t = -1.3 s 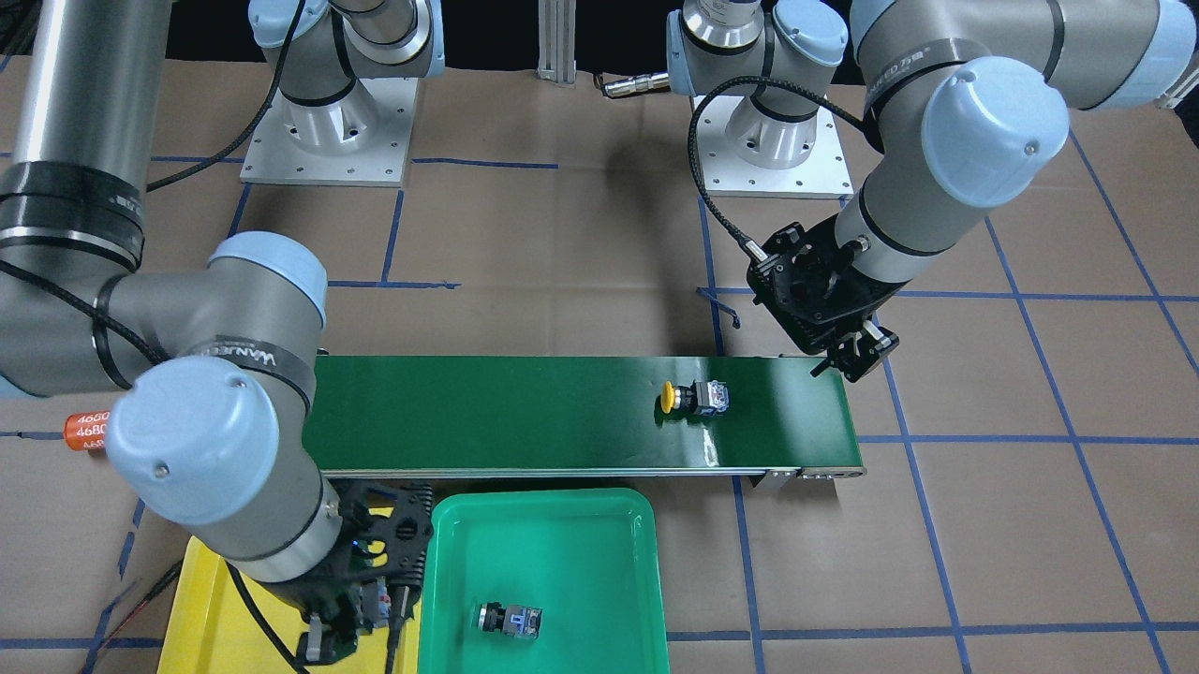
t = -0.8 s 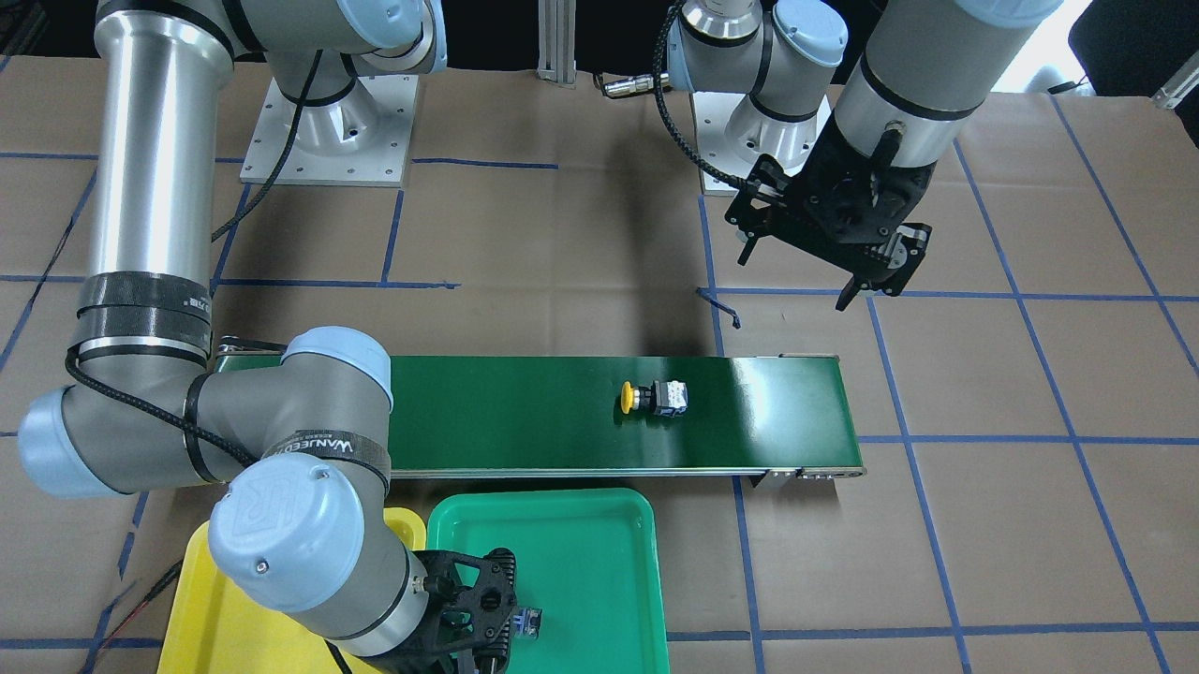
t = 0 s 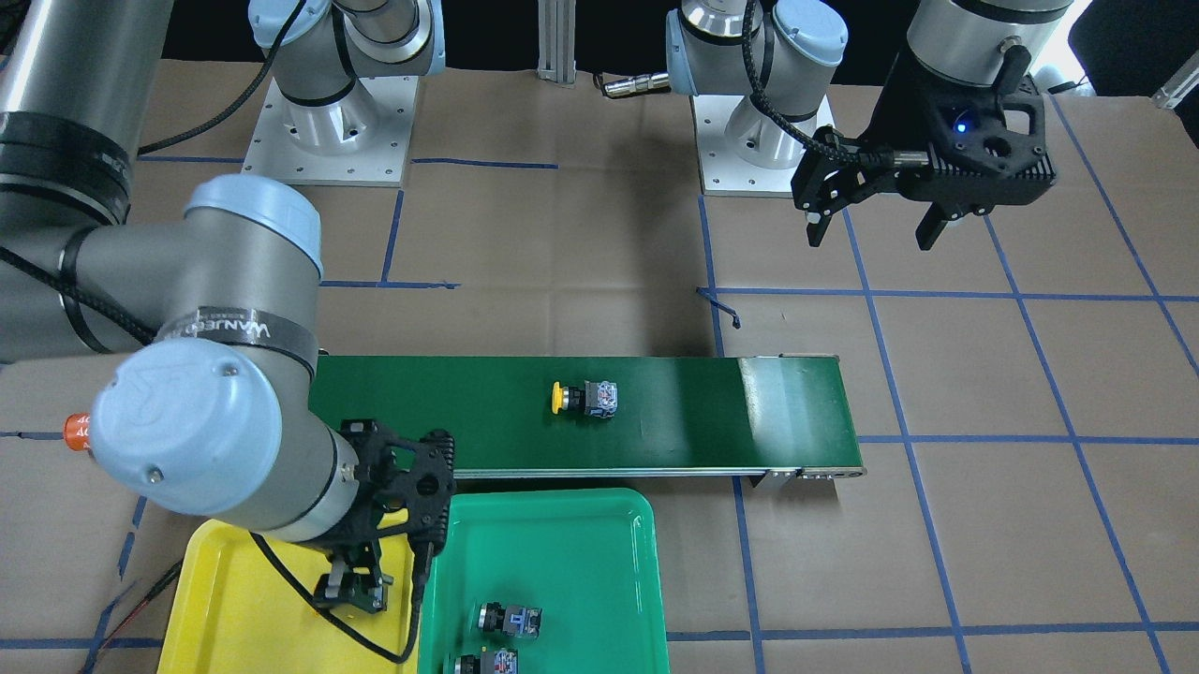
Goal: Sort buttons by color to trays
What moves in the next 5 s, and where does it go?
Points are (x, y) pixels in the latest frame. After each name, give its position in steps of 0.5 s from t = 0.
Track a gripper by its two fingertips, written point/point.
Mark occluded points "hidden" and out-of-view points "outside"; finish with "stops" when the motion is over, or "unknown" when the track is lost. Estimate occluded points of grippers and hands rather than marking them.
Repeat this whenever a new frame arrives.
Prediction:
yellow-capped push button: (585, 397) (551, 399) (513, 399) (473, 399) (429, 399) (384, 399) (349, 400) (302, 422) (247, 456) (218, 506) (262, 599)
robot's right gripper: (398, 485)/(385, 581) (364, 343)/(354, 427) (394, 311)/(379, 387) (433, 340)/(418, 407) (426, 362)/(416, 426) (389, 367)/(377, 429) (344, 381)/(335, 427) (300, 394)/(294, 424) (241, 403)/(232, 436) (194, 500)/(181, 543) (225, 626)/(214, 672)

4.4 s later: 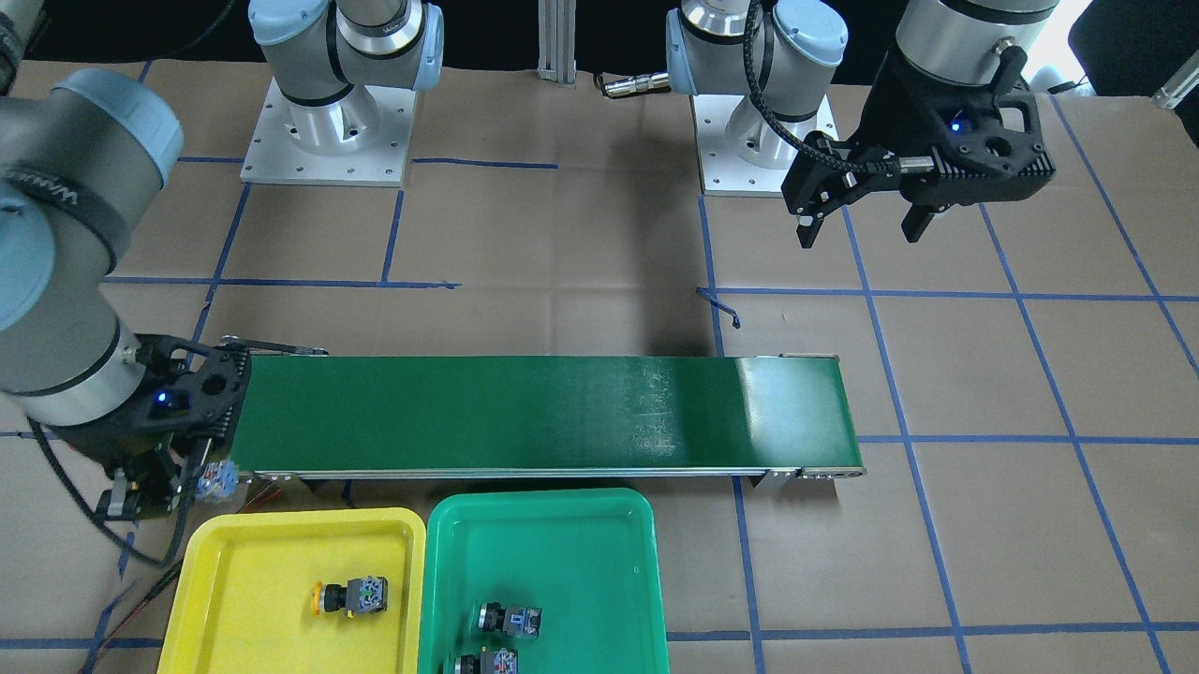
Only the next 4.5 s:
yellow-capped push button: (206, 481) (251, 574) (295, 667) (302, 667) stops
robot's right gripper: (199, 461)/(187, 501) (210, 604)/(198, 650) (278, 649)/outside (261, 612)/outside (256, 484)/(185, 572) (285, 323)/(186, 363) (322, 229)/(223, 244) (354, 218)/(261, 214) (326, 240)/(231, 230) (328, 224)/(233, 213)

